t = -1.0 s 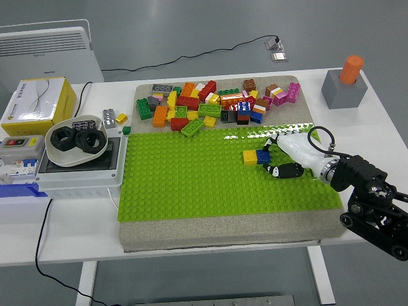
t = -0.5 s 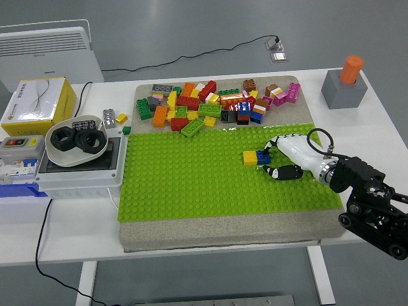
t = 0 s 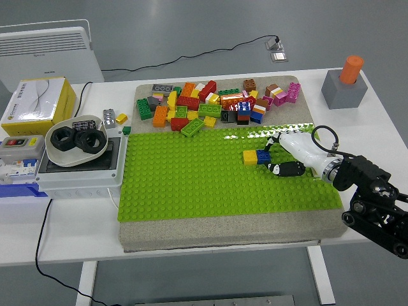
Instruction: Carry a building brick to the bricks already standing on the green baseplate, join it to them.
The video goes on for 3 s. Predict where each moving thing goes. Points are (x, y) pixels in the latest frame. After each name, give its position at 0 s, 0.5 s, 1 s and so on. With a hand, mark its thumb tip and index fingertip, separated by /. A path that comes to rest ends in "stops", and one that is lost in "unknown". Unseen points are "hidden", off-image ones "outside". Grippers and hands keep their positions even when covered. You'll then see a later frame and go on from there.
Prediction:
white and black robot hand: (266, 164)/(265, 150) (305, 149)/(304, 131) (326, 157)/(328, 138) (330, 153)/(331, 135) (326, 156)/(326, 138) (328, 156)/(329, 138) (321, 150)/(319, 132)

